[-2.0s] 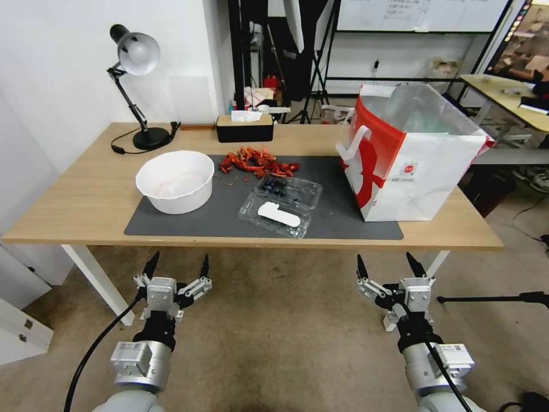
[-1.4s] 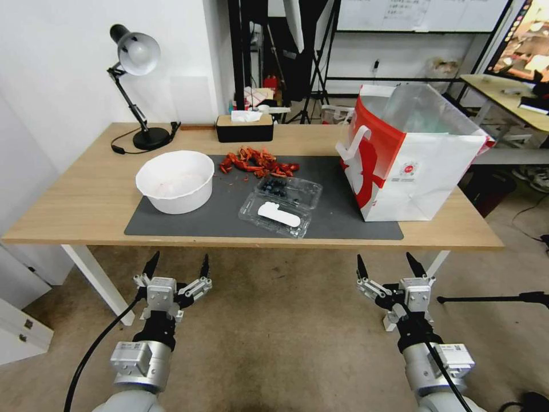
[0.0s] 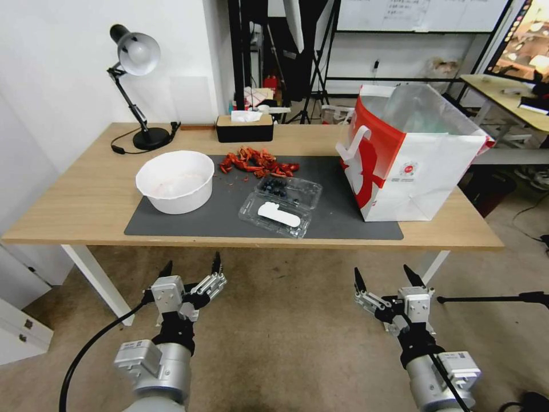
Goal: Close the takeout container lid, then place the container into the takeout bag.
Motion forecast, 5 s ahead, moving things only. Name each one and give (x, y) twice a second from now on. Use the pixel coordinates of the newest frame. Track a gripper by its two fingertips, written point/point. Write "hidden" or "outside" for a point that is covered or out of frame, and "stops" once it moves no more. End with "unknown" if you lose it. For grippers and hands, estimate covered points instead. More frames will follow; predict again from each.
robot's left gripper: (172, 262)/(217, 252) (179, 261)/(223, 254) (179, 262)/(222, 256) (173, 265)/(216, 258) (172, 269)/(215, 261) (171, 270)/(214, 261) (169, 269)/(211, 260) (167, 269)/(210, 259) (165, 268)/(208, 259) (161, 269)/(205, 259) (159, 269)/(203, 258)
robot's right gripper: (403, 267)/(355, 270) (409, 249)/(361, 254) (408, 223)/(363, 229) (374, 209)/(335, 218) (359, 209)/(323, 219) (348, 213)/(313, 223) (339, 214)/(304, 224) (321, 212)/(287, 223) (311, 214)/(277, 226) (301, 217)/(267, 229) (298, 213)/(263, 225)

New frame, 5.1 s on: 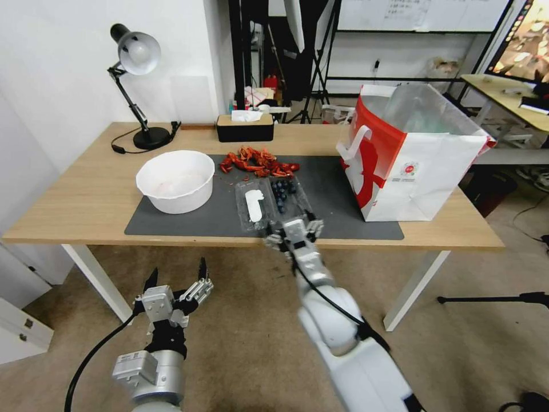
robot's left gripper: (158, 269)/(203, 258) (164, 265)/(208, 256) (174, 268)/(217, 260) (186, 268)/(225, 259) (228, 239)/(249, 214) (273, 230)/(293, 205) (275, 226)/(295, 202) (276, 228)/(296, 205) (272, 227)/(291, 204) (266, 226)/(285, 202) (261, 220)/(278, 197)
robot's right gripper: (305, 211)/(269, 223) (384, 202)/(340, 204) (396, 244)/(352, 245) (390, 251)/(346, 253) (378, 248)/(336, 253) (378, 260)/(336, 265) (378, 263)/(336, 267) (379, 262)/(337, 266) (378, 262)/(336, 266) (377, 265)/(335, 269) (375, 267)/(333, 272)

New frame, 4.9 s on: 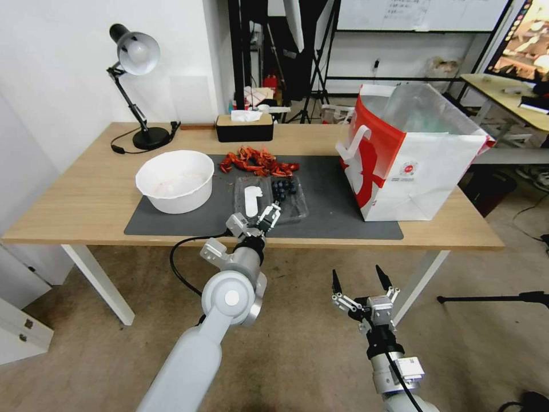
clear plastic blueberry container: (271, 200) (272, 197) (281, 195) (290, 193) (292, 193) (293, 197) stops
robot's left gripper: (262, 222)/(279, 198) (257, 214)/(280, 196) (261, 200)/(286, 186) (286, 187)/(313, 178) (310, 199)/(336, 188) (304, 203)/(321, 193) (307, 201)/(310, 199) (306, 202)/(306, 201) (303, 202)/(303, 202) stops
robot's right gripper: (375, 267)/(333, 272) (374, 269)/(332, 274) (375, 269)/(333, 274) (378, 268)/(335, 273) (379, 266)/(337, 272) (379, 252)/(338, 255) (382, 208)/(361, 193) (359, 185)/(346, 164) (339, 186)/(321, 168) (328, 187)/(306, 172) (322, 192)/(298, 179)

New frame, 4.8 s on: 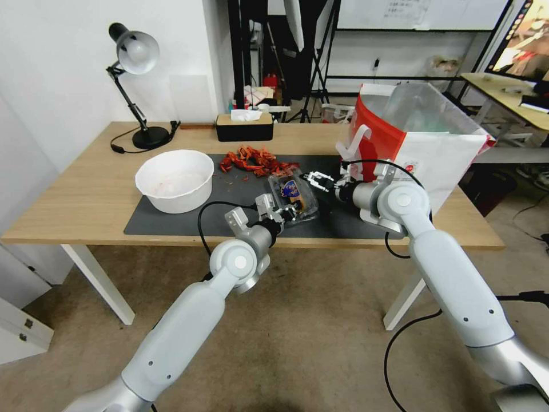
clear plastic blueberry container: (293, 197) (293, 197) (293, 198) (293, 198) (290, 198) (289, 197) (289, 197) (291, 196) (304, 188) (317, 154) (347, 100)
robot's left gripper: (300, 202)/(300, 202) (298, 203)/(299, 203) (298, 202)/(298, 202) (299, 201)/(299, 201) (299, 201)/(299, 201) (293, 198)/(293, 198) (276, 201)/(276, 201) (252, 210)/(258, 209) (222, 214)/(248, 215) (192, 230)/(227, 229) (189, 242)/(224, 242)
robot's right gripper: (324, 190)/(301, 176) (316, 195)/(292, 184) (308, 197)/(283, 186) (306, 199)/(282, 188) (300, 197)/(285, 191) (294, 193)/(294, 192) (295, 191)/(295, 191) (295, 189)/(295, 189) (313, 183)/(312, 183) (319, 155)/(319, 155) (354, 90)/(353, 90)

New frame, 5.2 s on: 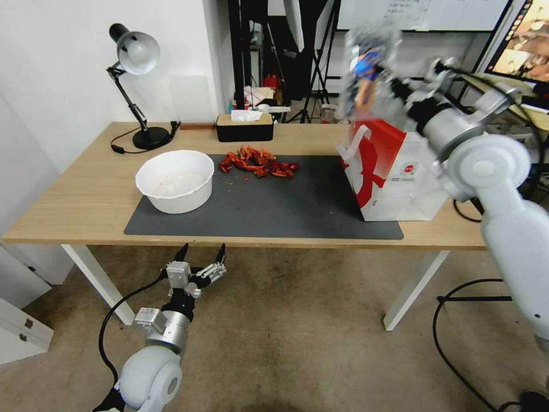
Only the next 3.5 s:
clear plastic blueberry container: (368, 73) (436, 53) (412, 116) hidden hidden hidden hidden hidden
robot's right gripper: (391, 58)/(391, 58) (452, 48)/(452, 48) (441, 80)/(430, 73) (442, 77)/(410, 66) (414, 109)/(372, 120) (409, 193)/(366, 200) (406, 253)/(364, 252) (404, 264)/(363, 262)

